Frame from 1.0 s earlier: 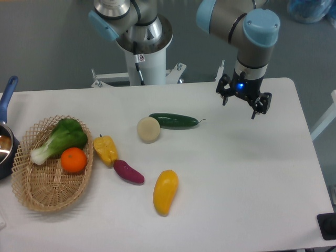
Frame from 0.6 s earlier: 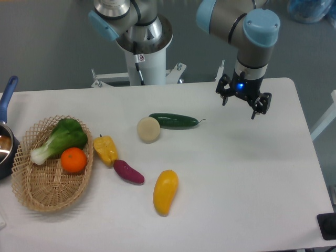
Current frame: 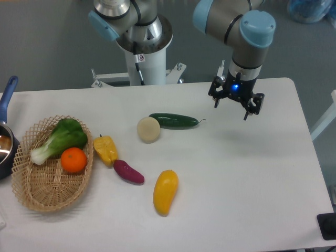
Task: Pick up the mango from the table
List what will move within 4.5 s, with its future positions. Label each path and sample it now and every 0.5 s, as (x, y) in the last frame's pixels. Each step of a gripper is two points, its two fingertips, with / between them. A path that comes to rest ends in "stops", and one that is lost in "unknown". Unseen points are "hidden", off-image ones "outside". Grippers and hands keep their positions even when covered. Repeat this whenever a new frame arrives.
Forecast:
yellow mango: (165, 192) (165, 192) (165, 192) (165, 192) (165, 192) (165, 192) (173, 192) (180, 183) (198, 163) (213, 147)
gripper: (244, 117)/(218, 106) (218, 130)/(190, 120) (188, 153)/(160, 144) (184, 177)/(156, 171) (185, 180)/(157, 174) (182, 190)/(154, 186) (178, 189)/(170, 188) (177, 184)/(169, 183) (202, 159)/(194, 157) (226, 139)/(218, 138)

